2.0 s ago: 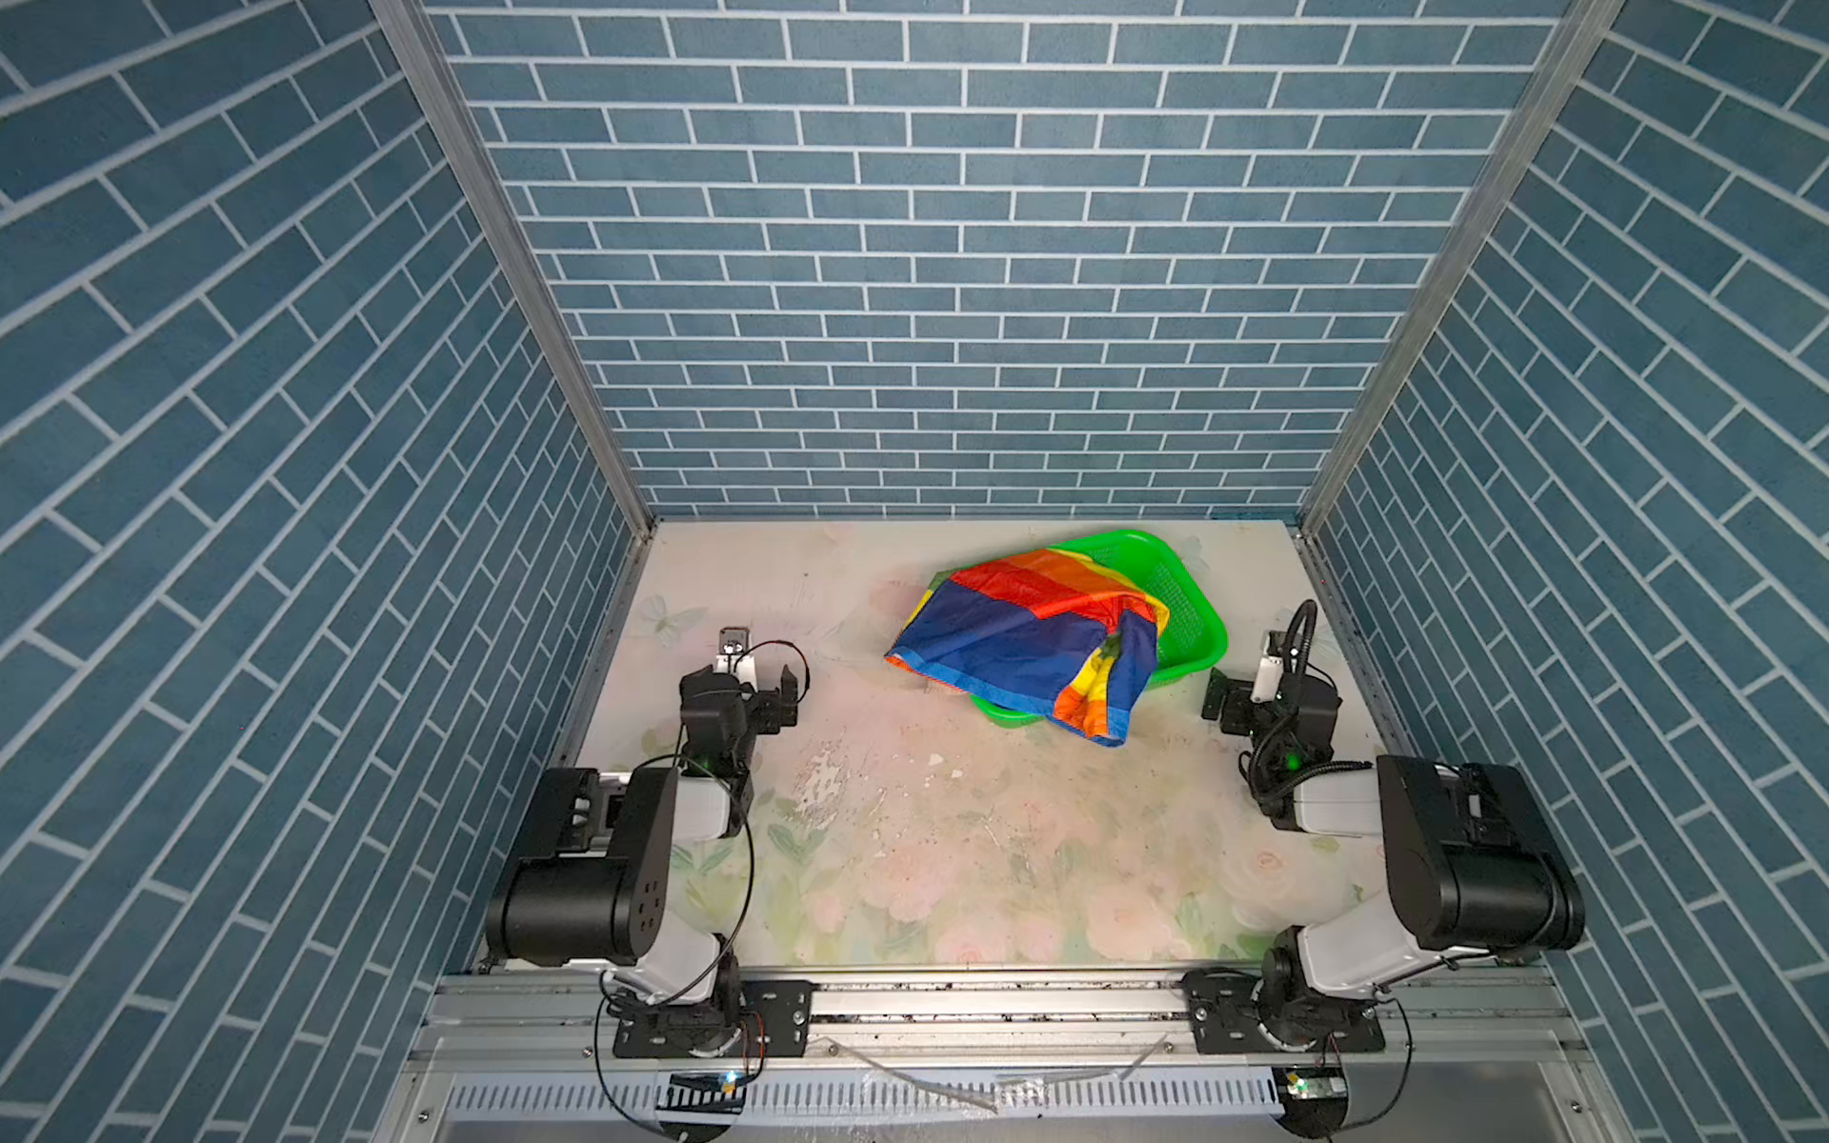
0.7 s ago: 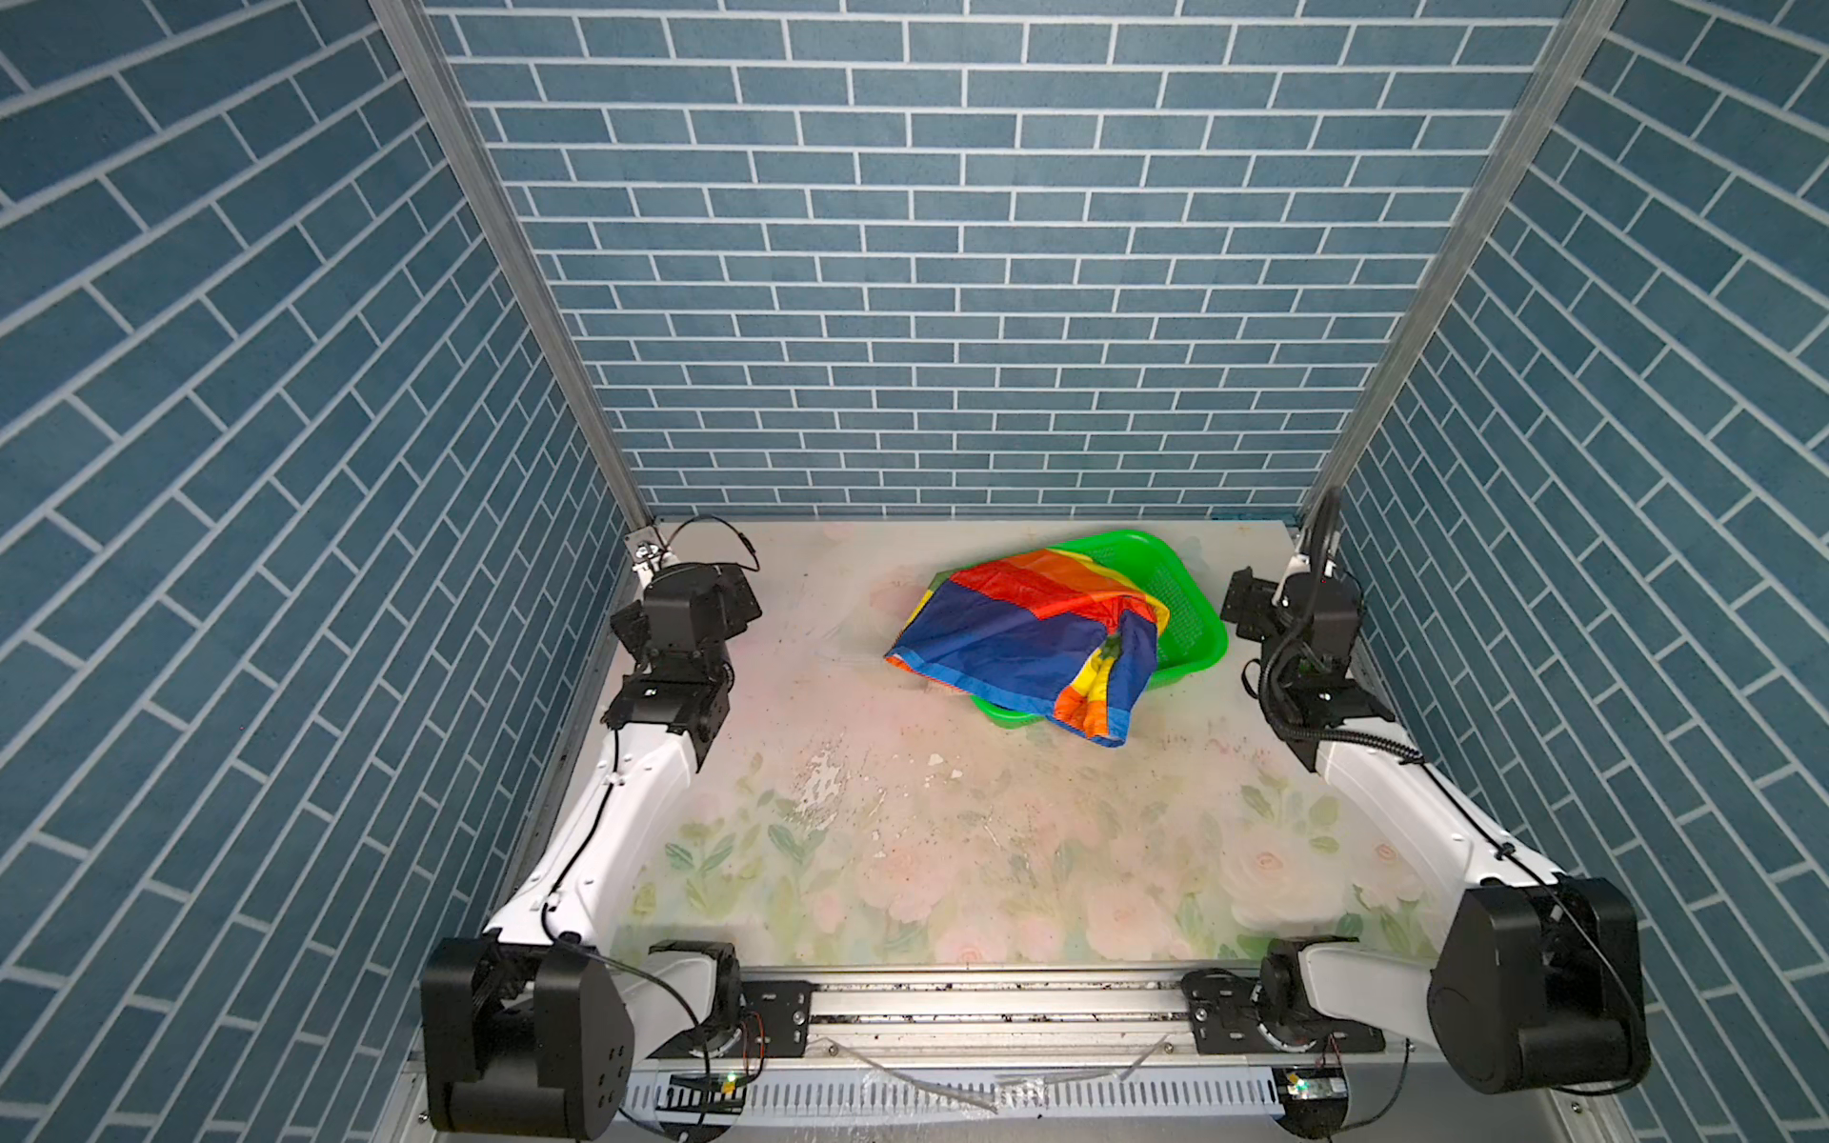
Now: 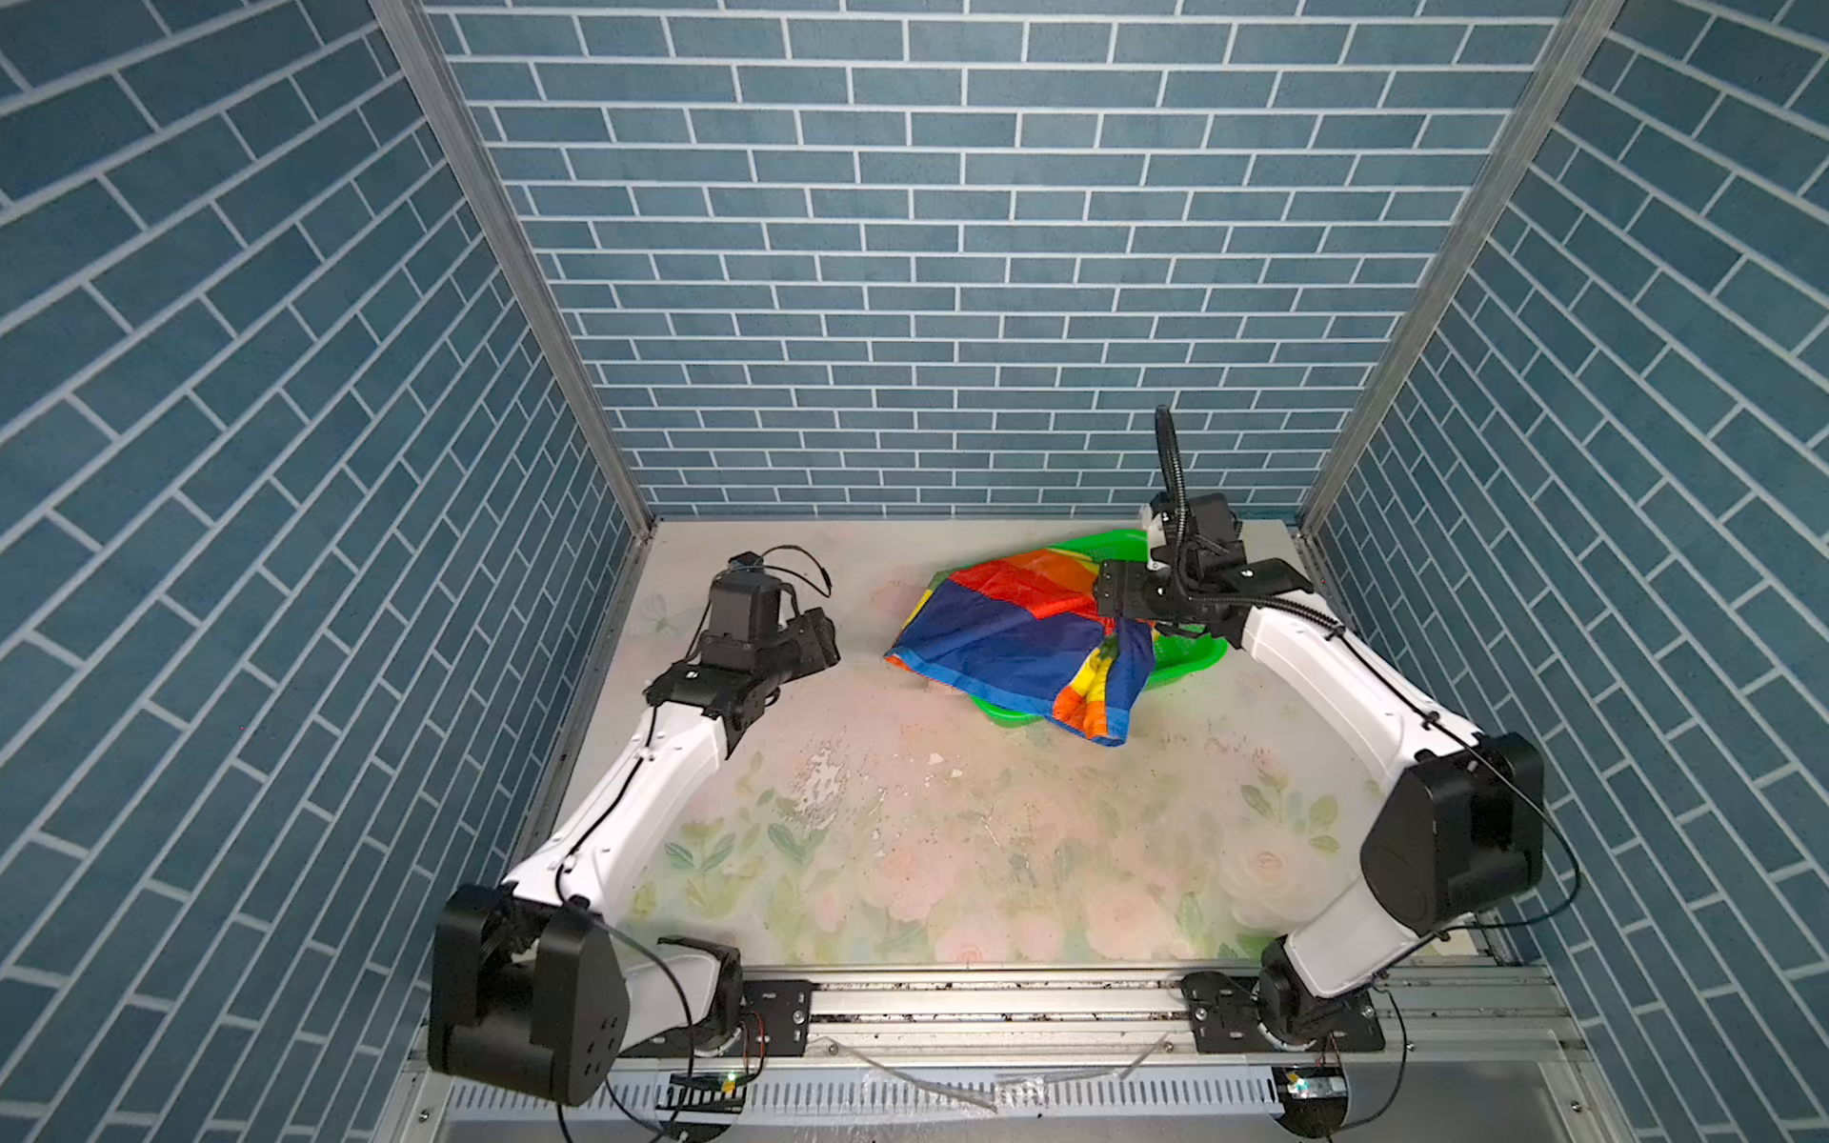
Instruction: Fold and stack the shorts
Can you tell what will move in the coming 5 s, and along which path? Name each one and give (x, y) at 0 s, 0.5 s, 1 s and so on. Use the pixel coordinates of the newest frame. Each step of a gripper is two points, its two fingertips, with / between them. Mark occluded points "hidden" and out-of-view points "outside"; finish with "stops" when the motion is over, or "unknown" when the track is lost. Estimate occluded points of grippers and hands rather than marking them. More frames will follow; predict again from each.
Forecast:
rainbow striped shorts: (1034, 640) (1040, 620) (1126, 503) (1145, 432) (1126, 445) (1124, 475) (1137, 483) (1148, 492) (1066, 568) (965, 661) (932, 692)
green plastic basket: (1080, 626) (1080, 626) (1080, 626) (1080, 626) (1080, 626) (1085, 628) (1162, 664) (1235, 699) stops
beige shorts: hidden hidden (1069, 629) (1069, 629) (1069, 629) (1074, 631) (1154, 667) (1229, 701) stops
robot's left gripper: (786, 644)/(834, 628) (897, 653)/(940, 644) (942, 639)/(985, 631) (1013, 652)/(1048, 648) (1060, 610)/(1097, 610) (886, 613)/(938, 603) (1017, 648)/(1035, 645) (1074, 649)/(1112, 641) (860, 645)/(894, 623) (743, 682)/(786, 650) (797, 686)/(834, 659)
robot's right gripper: (1094, 589)/(1158, 595) (1105, 537)/(1106, 537) (1220, 355)/(1222, 355) (1216, 286)/(1218, 286) (1247, 284)/(1248, 284) (1276, 304)/(1278, 303) (1286, 308)/(1287, 307) (1256, 326)/(1257, 325) (1044, 383)/(1045, 383) (956, 569)/(978, 561) (1119, 611)/(1193, 612)

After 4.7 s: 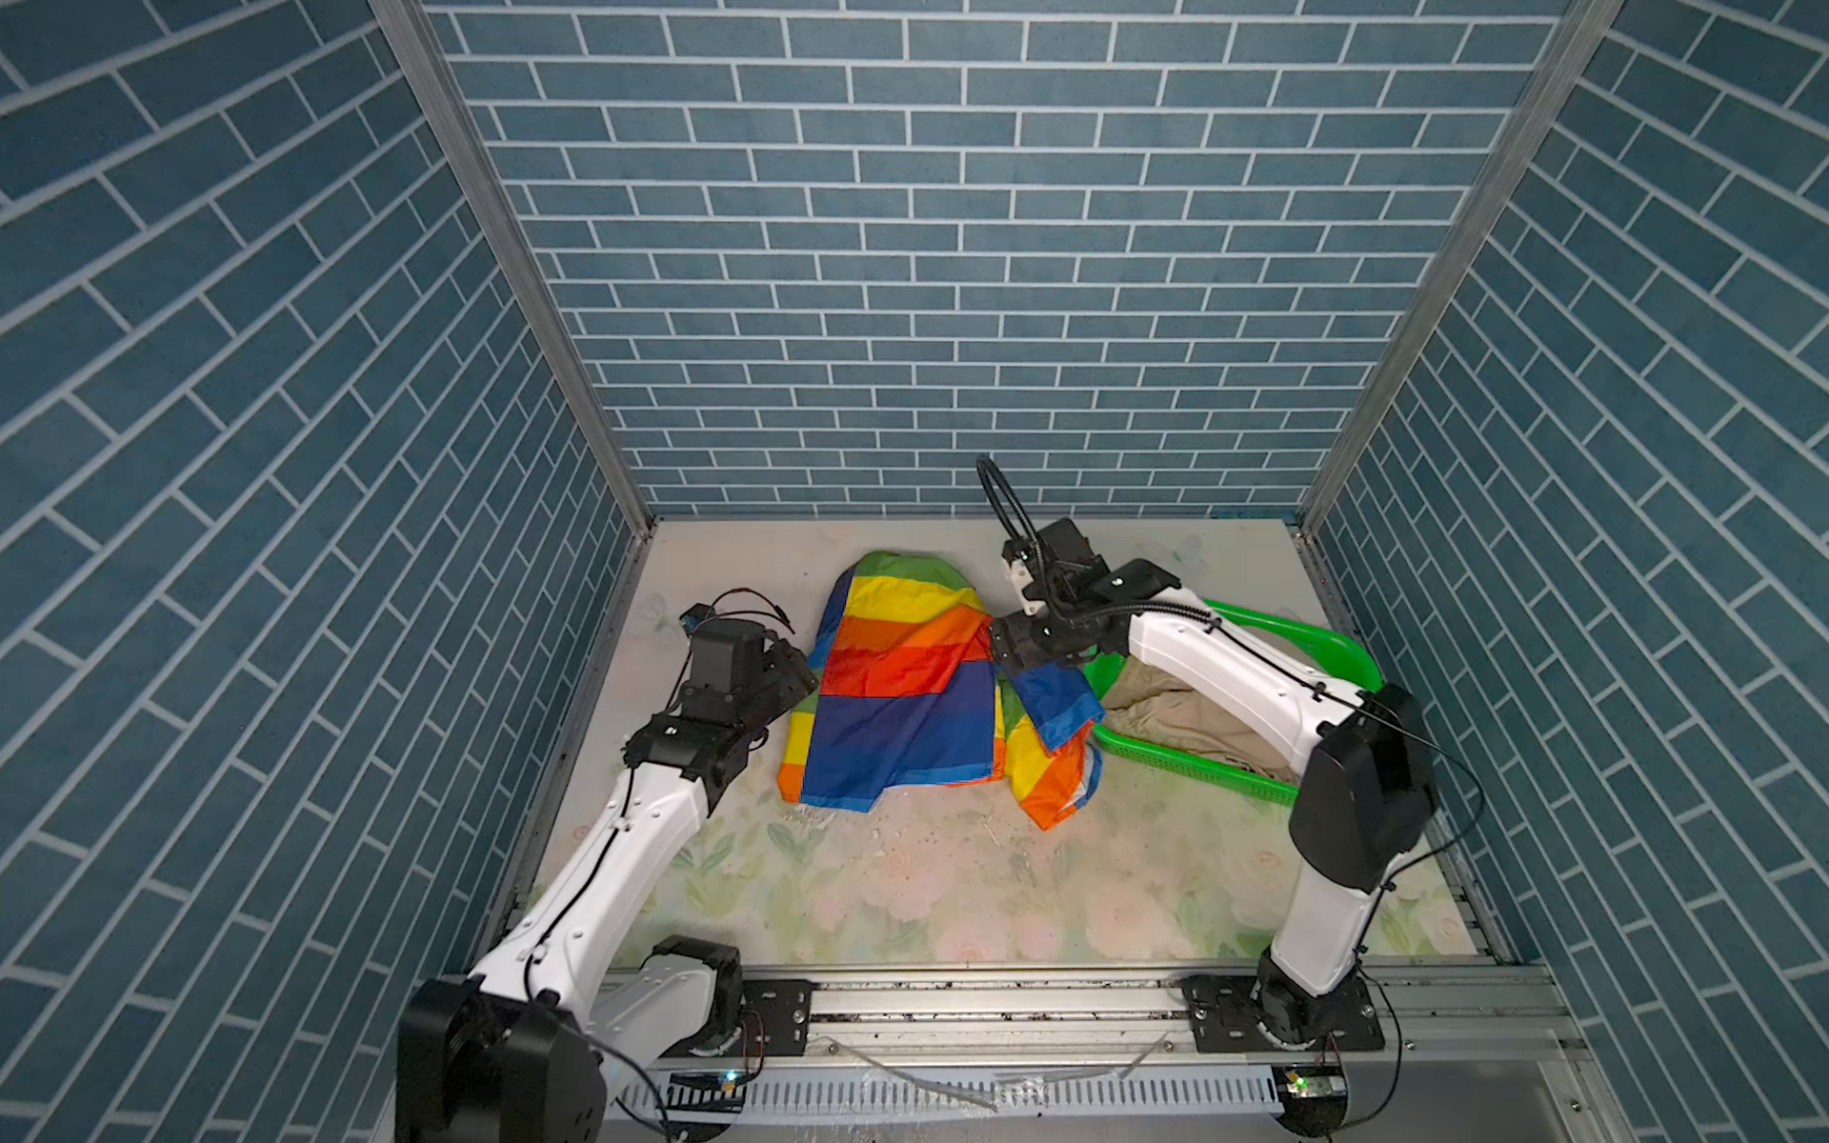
rainbow striped shorts: (932, 692) (932, 692) (932, 692) (933, 692) (934, 692) (941, 684) (947, 677) (952, 676) (932, 671) (909, 660) (911, 669)
green plastic basket: (1238, 697) (1239, 697) (1244, 684) (1251, 662) (1257, 640) stops
beige shorts: (1226, 706) (1228, 706) (1237, 693) (1250, 671) (1263, 649) stops
robot's left gripper: (761, 688)/(803, 658) (808, 680)/(846, 653) (811, 681)/(848, 655) (819, 682)/(855, 657) (817, 683)/(856, 658) (792, 709)/(836, 684) (870, 672)/(872, 671) (874, 650)/(875, 648) (867, 647)/(868, 645) (862, 592)/(863, 590) (848, 601)/(849, 599)
robot's right gripper: (995, 649)/(1051, 629) (1126, 643)/(1195, 645) (1090, 616)/(1140, 626) (1154, 552)/(1201, 574) (1208, 536)/(1252, 560) (1109, 563)/(1161, 574) (995, 665)/(1057, 636) (886, 762)/(943, 710) (919, 647)/(920, 647) (847, 750)/(898, 672) (862, 671)/(883, 644)

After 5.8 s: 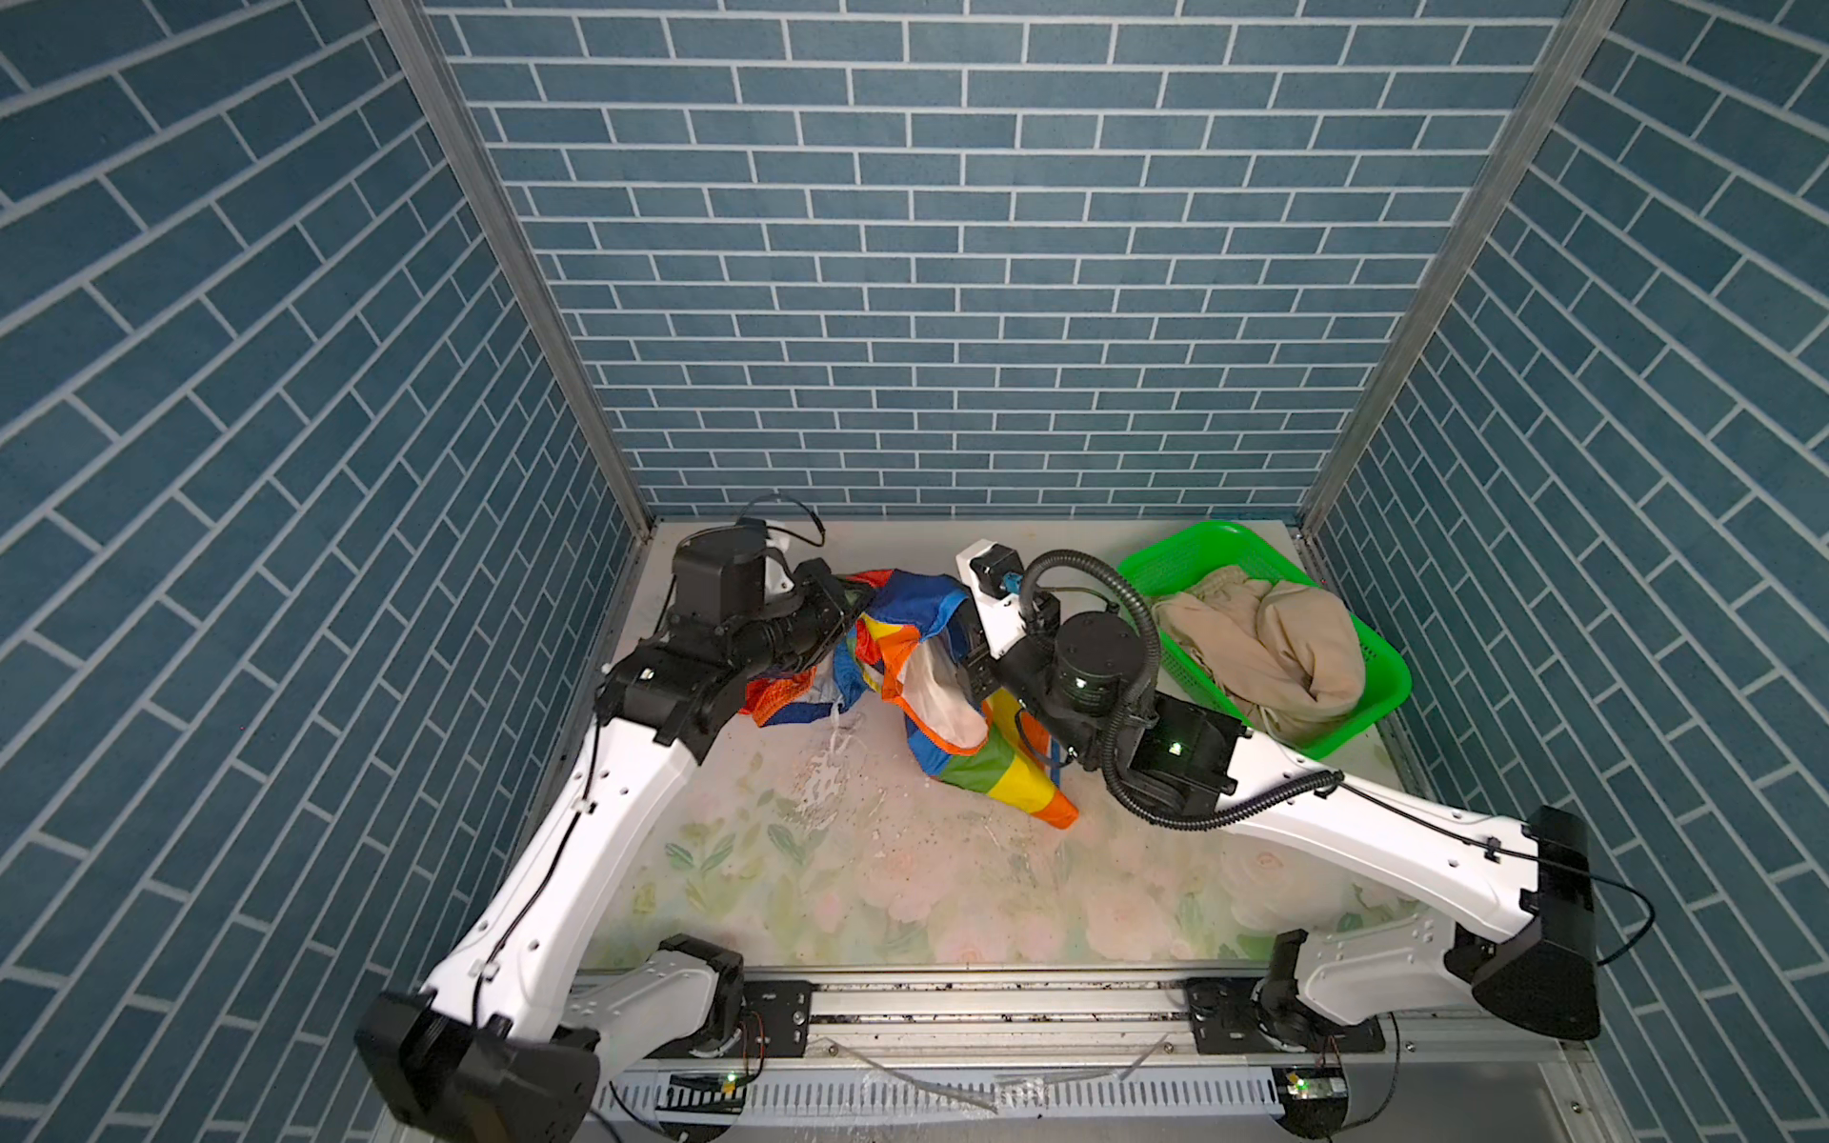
rainbow striped shorts: (914, 686) (967, 689) (1020, 692) (1056, 696) (1068, 708) (1093, 701) (1142, 652) (1116, 623) (1097, 613) stops
robot's left gripper: (870, 592)/(871, 590) (883, 674)/(909, 637) (853, 694)/(886, 650) (884, 642)/(903, 601) (937, 646)/(949, 609) (955, 585)/(955, 584) (928, 526)/(946, 500) (949, 558)/(975, 526) (961, 623)/(977, 586) (900, 613)/(942, 609) (938, 637)/(953, 635)
robot's right gripper: (948, 584)/(949, 583) (1042, 512)/(1043, 511) (1073, 456)/(1074, 456) (1114, 464)/(1115, 464) (1124, 471)/(1125, 471) (1148, 467)/(1149, 467) (1180, 400)/(1181, 400) (1083, 373)/(1083, 372) (1078, 377)/(1078, 377) stops

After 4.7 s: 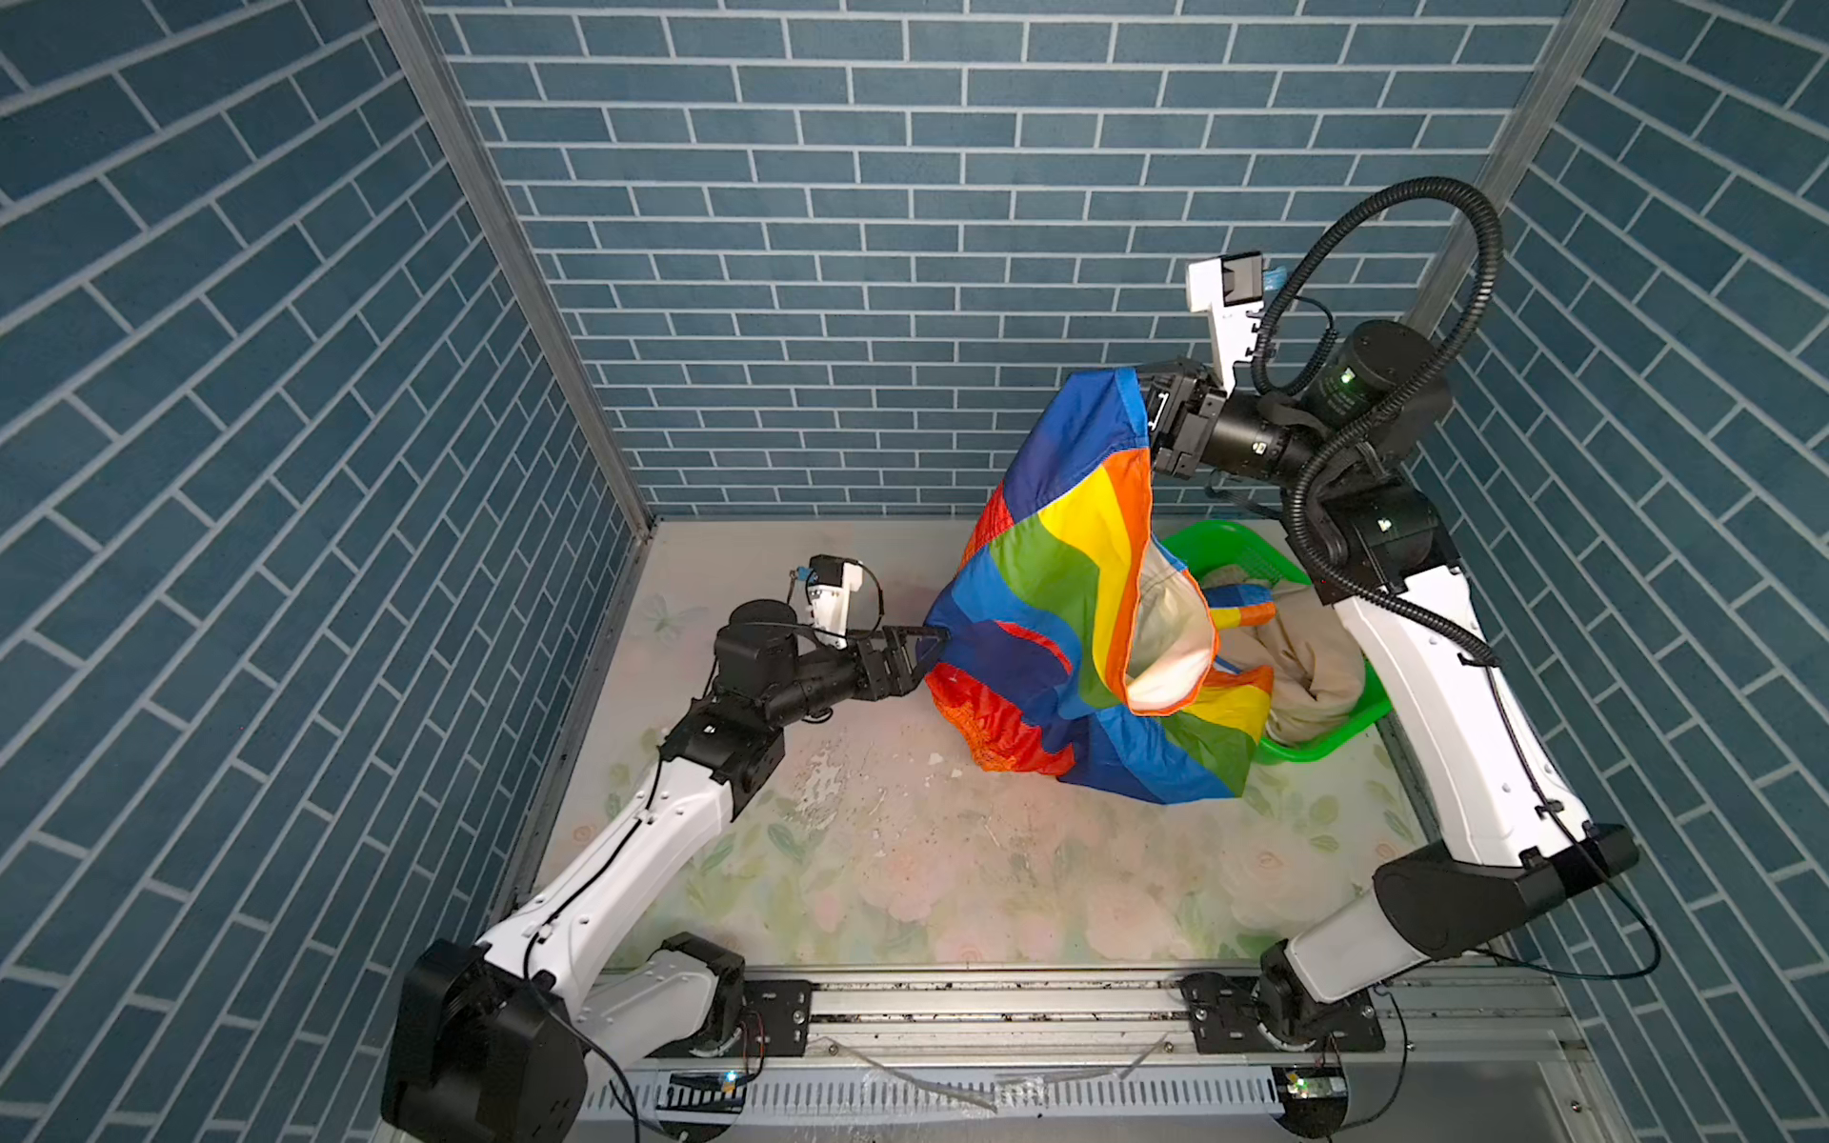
rainbow striped shorts: (1097, 614) (1089, 616) (1000, 594) (960, 449) (978, 580) (989, 687) (992, 715) (992, 717) (988, 714) (968, 711) (941, 697)
robot's left gripper: (904, 637)/(947, 636) (957, 623)/(958, 623) (876, 468)/(877, 468) (850, 354)/(851, 354) (841, 650)/(842, 650) (906, 798)/(948, 791) (807, 782)/(864, 755) (834, 811)/(873, 783) (860, 794)/(862, 792) (796, 719)/(799, 718) (785, 741)/(788, 740)
robot's right gripper: (1069, 383)/(1069, 382) (1057, 386)/(1057, 386) (1073, 348)/(1074, 348) (1142, 292)/(1142, 293) (1118, 510)/(1118, 510) (1159, 603)/(1176, 620) (1159, 610)/(1207, 627) (1092, 692)/(1152, 698) (1095, 705)/(1155, 711) (1081, 805)/(1141, 796) (1078, 825)/(1091, 827)

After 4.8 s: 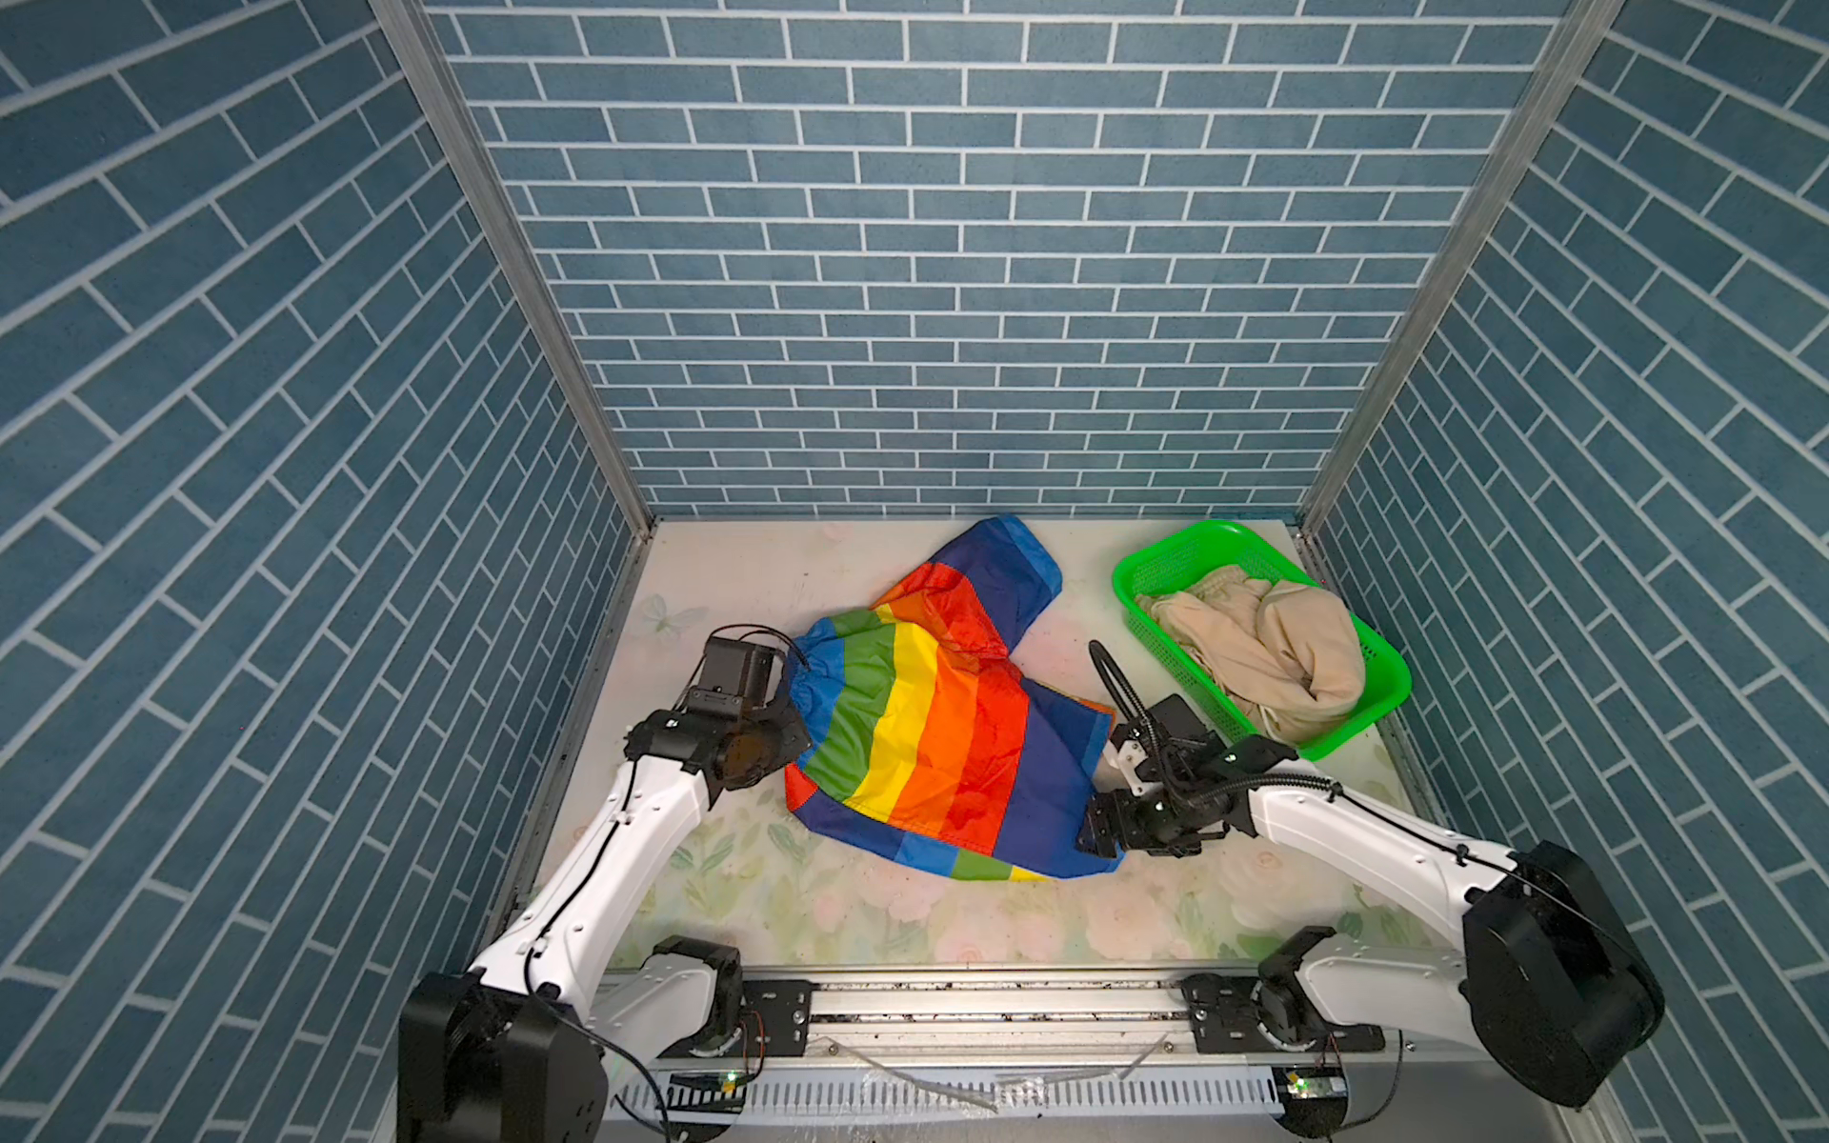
rainbow striped shorts: (946, 714) (933, 672) (926, 678) (924, 693) (927, 703) (929, 710) (929, 713) (929, 717) (943, 681) (980, 583) (978, 540)
robot's left gripper: (789, 742)/(791, 740) (760, 742)/(763, 740) (759, 743)/(762, 741) (755, 748)/(772, 737) (765, 776)/(765, 776) (765, 778)/(765, 778) (764, 780)/(765, 780) (766, 784)/(767, 784) (754, 709)/(755, 709) (756, 504)/(756, 504) (784, 456)/(786, 455)
robot's right gripper: (1078, 845)/(1135, 846) (1079, 679)/(1080, 679) (1058, 670)/(1093, 677) (1066, 767)/(1116, 774) (1068, 801)/(1122, 806) (1079, 860)/(1141, 859) (1054, 827)/(1098, 827) (1073, 856)/(1088, 855) (1126, 742)/(1127, 742) (1198, 506)/(1198, 506) (1163, 415)/(1164, 416)

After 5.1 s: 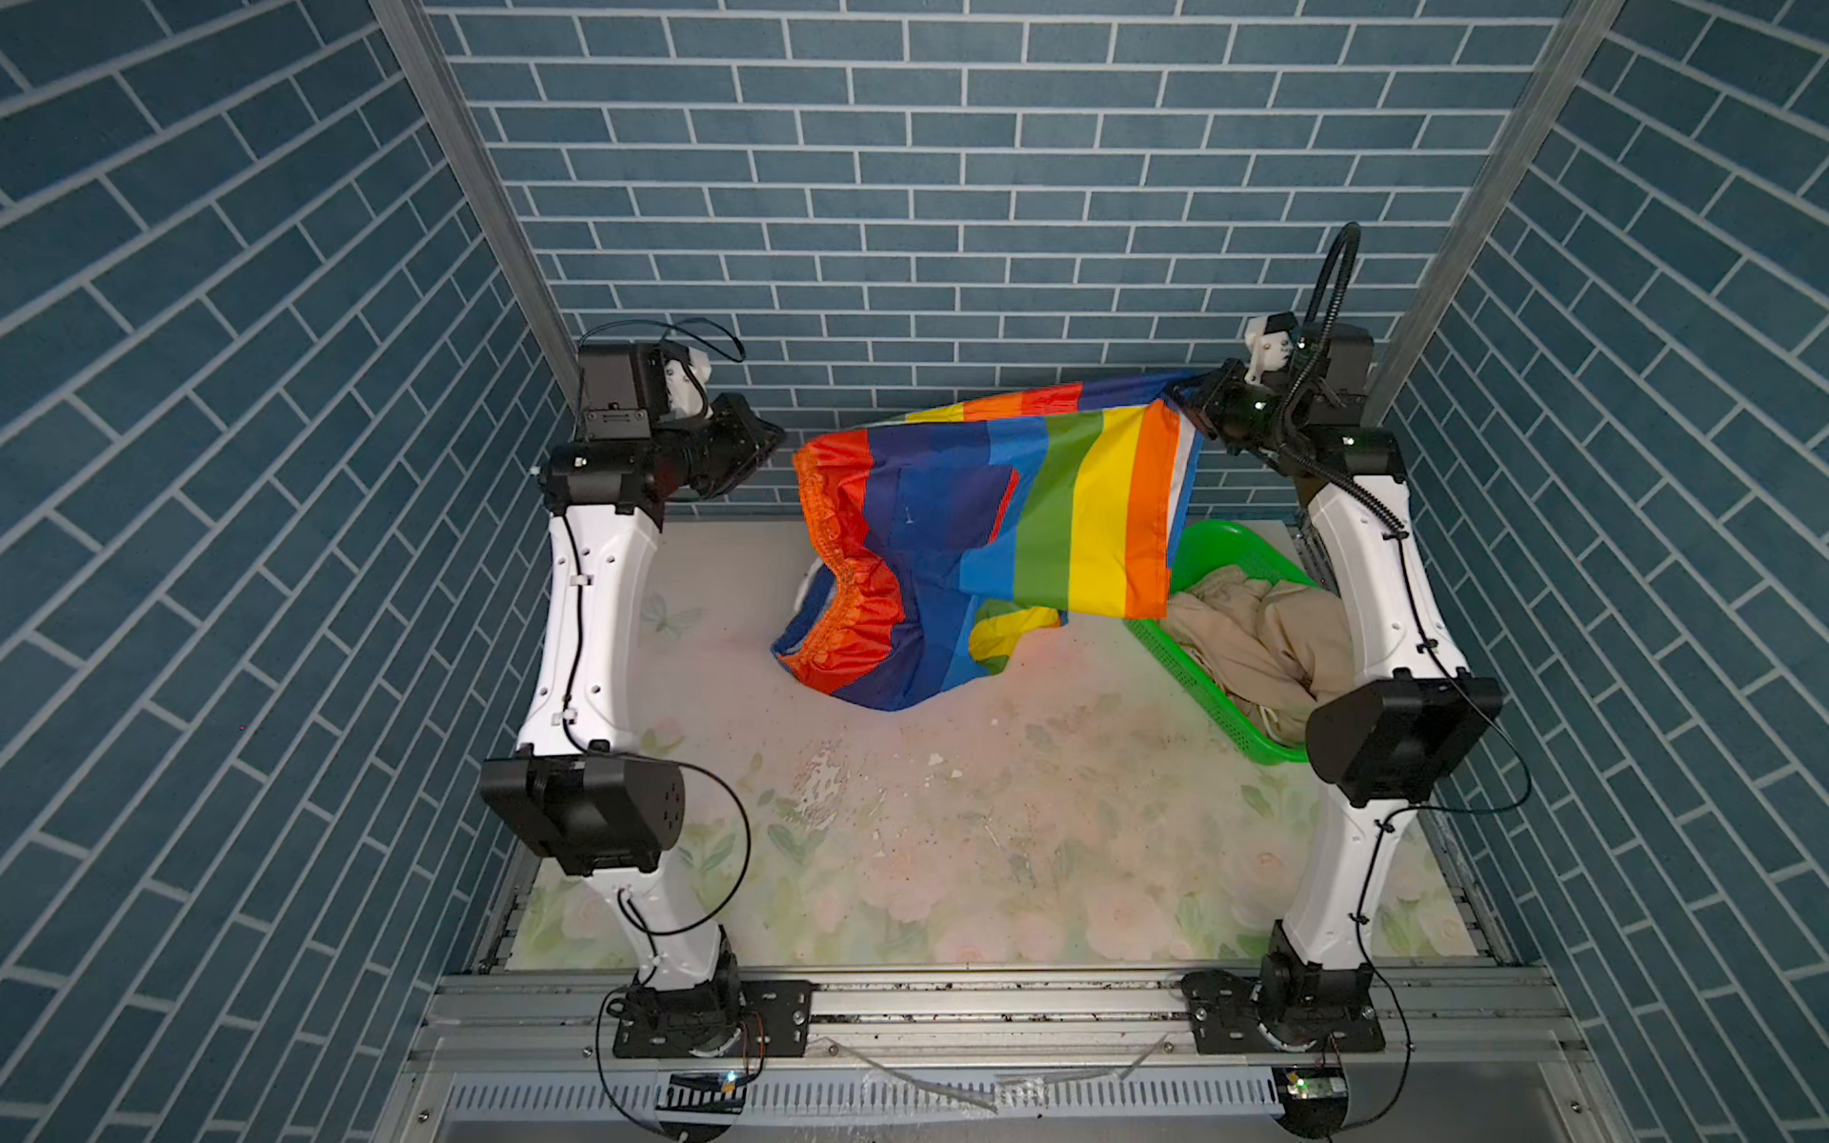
rainbow striped shorts: (977, 531) (1185, 471) (1096, 503) (977, 653) (978, 715) (989, 723) (989, 723) (989, 723) (995, 693) (1000, 657) (1000, 637)
robot's left gripper: (779, 435)/(782, 432) (739, 318)/(739, 318) (782, 457)/(794, 439) (804, 527)/(831, 500) (1015, 553)/(1054, 563) (1048, 664)/(1085, 702) (1039, 643)/(1085, 676) (1025, 638)/(1074, 656) (1058, 656)/(1059, 657) (934, 451)/(936, 451) (850, 572)/(851, 572)
robot's right gripper: (1169, 386)/(1170, 387) (1245, 282)/(1245, 283) (976, 363)/(976, 363) (987, 716)/(987, 716) (1047, 881)/(1048, 881) (1089, 897)/(1089, 897) (1091, 904)/(1092, 904) (1091, 904)/(1091, 904) (1096, 901)/(1097, 901) (1101, 817)/(1102, 817) (1181, 708)/(1182, 709)

